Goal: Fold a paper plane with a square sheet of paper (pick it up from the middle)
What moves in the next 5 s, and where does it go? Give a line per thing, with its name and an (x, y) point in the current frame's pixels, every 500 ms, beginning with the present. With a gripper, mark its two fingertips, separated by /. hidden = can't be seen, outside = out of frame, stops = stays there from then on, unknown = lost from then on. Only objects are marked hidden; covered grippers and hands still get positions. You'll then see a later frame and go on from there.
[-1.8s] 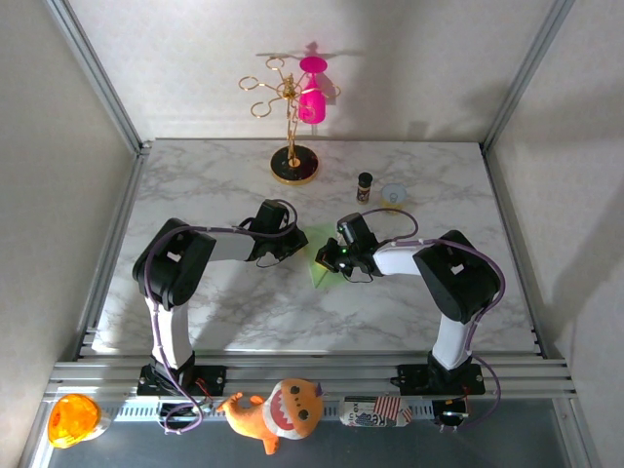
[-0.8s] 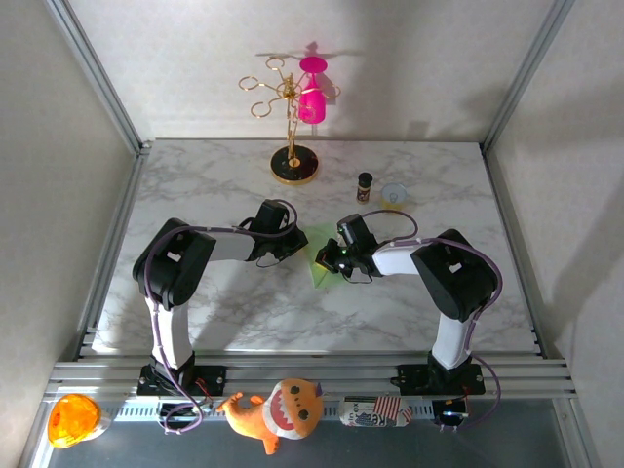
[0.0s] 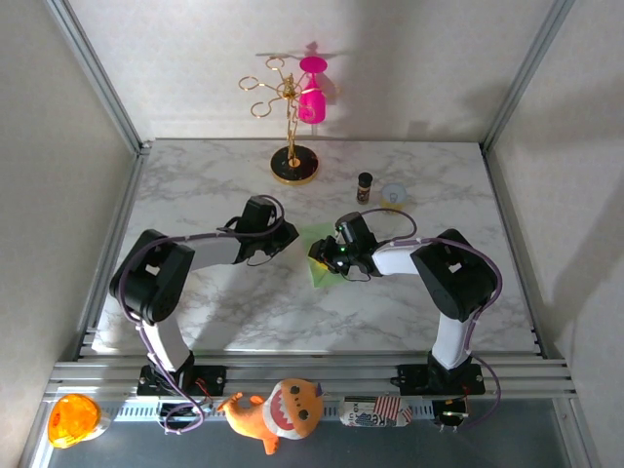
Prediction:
robot's left gripper: (295, 237)/(297, 235) (310, 252)/(310, 252) (311, 257)/(311, 257) (311, 258)/(311, 258) (313, 254)/(313, 254) (314, 253)/(314, 253) (314, 250)/(315, 249) (319, 265)/(319, 264) (321, 269)/(321, 269) stops
robot's right gripper: (310, 256)/(317, 262) (317, 262)/(317, 262) (317, 262)/(317, 262) (317, 260)/(318, 261) (323, 253)/(323, 253) (327, 260)/(328, 261) stops

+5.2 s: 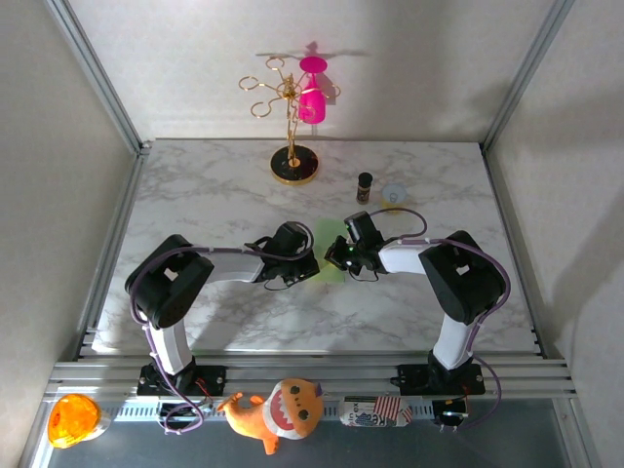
robot's right gripper: (328, 259)/(329, 260) (328, 259)/(329, 260) (328, 259)/(329, 260) (328, 259)/(329, 259) (325, 256)/(325, 257) (323, 263)/(323, 264) (323, 263)/(323, 263) (340, 249)/(341, 249) (336, 235)/(337, 235) (327, 258)/(327, 259) (349, 245)/(349, 245)

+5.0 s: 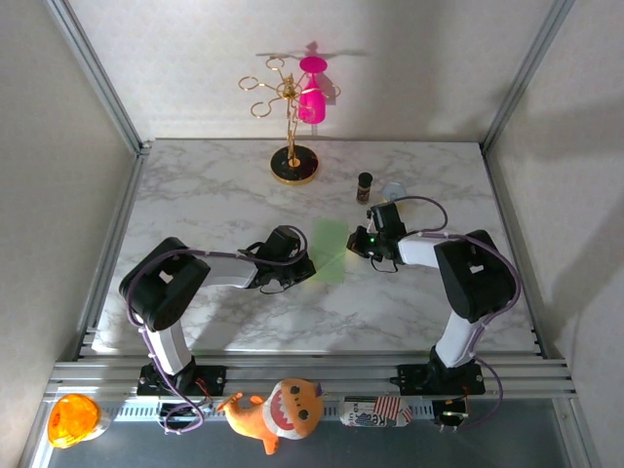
green sheet of paper: (329, 251) (328, 254) (328, 254) (326, 254) (326, 254) (326, 254) (326, 254) (326, 254) (325, 246) (316, 229) (312, 228)
robot's left gripper: (313, 272)/(313, 272) (321, 256)/(322, 256) (322, 254)/(323, 253) (317, 258)/(317, 258) (317, 258)/(317, 258) (317, 258)/(317, 258) (317, 259)/(317, 259) (317, 260)/(317, 260) (294, 250)/(302, 242) (297, 244)/(306, 227) (306, 240)/(312, 230)
robot's right gripper: (348, 245)/(349, 245) (339, 249)/(341, 250) (333, 256)/(337, 259) (334, 256)/(341, 262) (333, 255)/(340, 263) (329, 257)/(335, 263) (325, 254)/(330, 259) (327, 255)/(329, 257) (327, 243)/(328, 243) (320, 225)/(321, 225) (319, 222)/(319, 223)

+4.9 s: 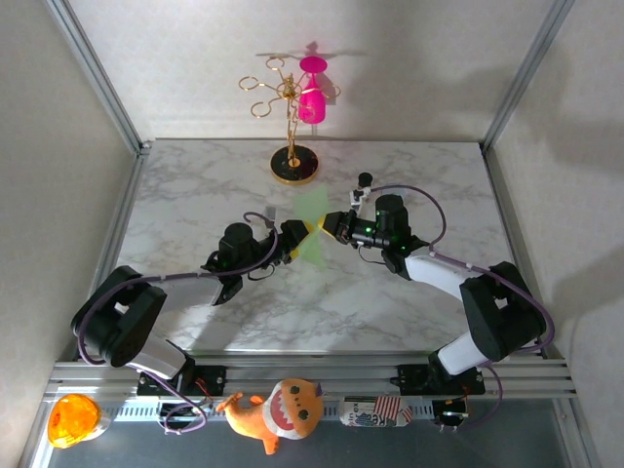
green sheet of paper: (311, 228) (314, 225) (304, 226) (259, 212) (280, 241) (287, 244) (287, 246) (298, 247) (309, 248) (321, 249) (321, 249)
robot's left gripper: (306, 241)/(312, 229) (307, 237)/(310, 234) (299, 234)/(299, 233) (258, 223)/(258, 223) (281, 250)/(288, 250) (265, 227)/(281, 216) (226, 235)/(247, 214) (229, 238)/(250, 217) (246, 248)/(265, 227) (276, 265)/(294, 247) (293, 276)/(307, 261)
robot's right gripper: (318, 223)/(319, 223) (319, 223)/(322, 225) (342, 218)/(355, 227) (358, 214)/(384, 225) (364, 214)/(391, 227) (343, 228)/(364, 238) (276, 253)/(294, 258) (279, 265)/(297, 268) (312, 258)/(331, 261) (317, 260)/(334, 269) (315, 249)/(332, 256)

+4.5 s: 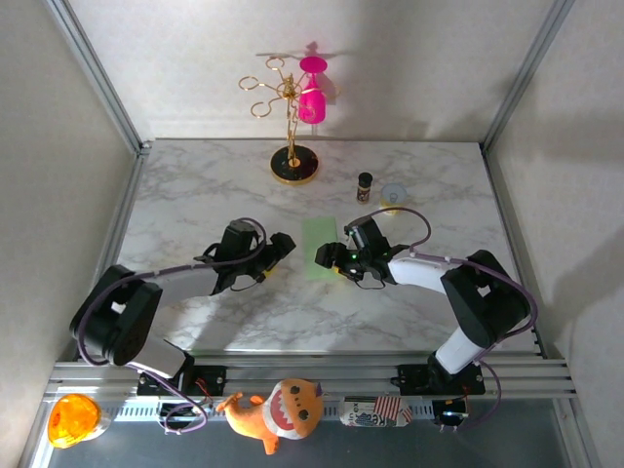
robot's left gripper: (276, 265)/(293, 247) (293, 275)/(307, 260) (303, 277)/(312, 266) (306, 273)/(315, 264) (304, 272)/(312, 264) (310, 269)/(315, 264) (308, 260)/(312, 256) (309, 257)/(312, 253) (311, 254)/(311, 253) stops
robot's right gripper: (317, 260)/(334, 269) (315, 249)/(332, 256) (318, 254)/(334, 261) (319, 254)/(335, 261) (319, 254)/(335, 261) (319, 254)/(335, 261) (325, 257)/(335, 262) (326, 258)/(334, 262) (325, 255)/(339, 260) (316, 264)/(337, 251) (315, 282)/(330, 262)

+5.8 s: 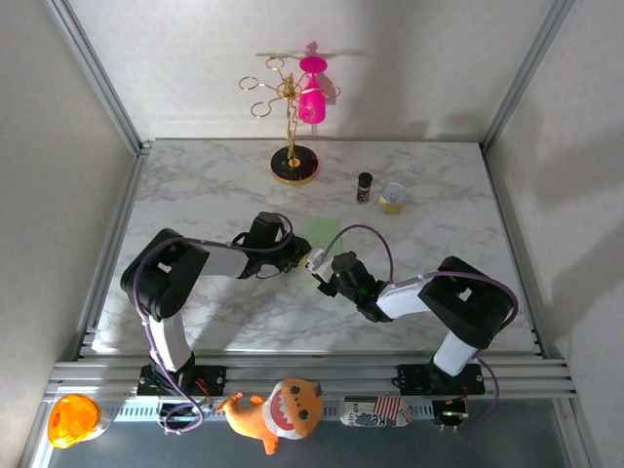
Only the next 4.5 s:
green sheet of paper: (325, 248) (318, 252) (312, 256) stops
robot's left gripper: (310, 253)/(312, 250) (293, 239)/(299, 234) (300, 247)/(303, 245) (301, 248)/(302, 247) (302, 247)/(303, 247) (304, 246)/(304, 246) (304, 246)/(305, 246) (305, 246)/(305, 246) (305, 246)/(305, 246) (294, 245)/(298, 243)
robot's right gripper: (316, 267)/(319, 263) (308, 279)/(309, 278) (305, 288)/(305, 287) (308, 287)/(308, 286) (312, 280)/(313, 280) (316, 276)/(316, 276) stops

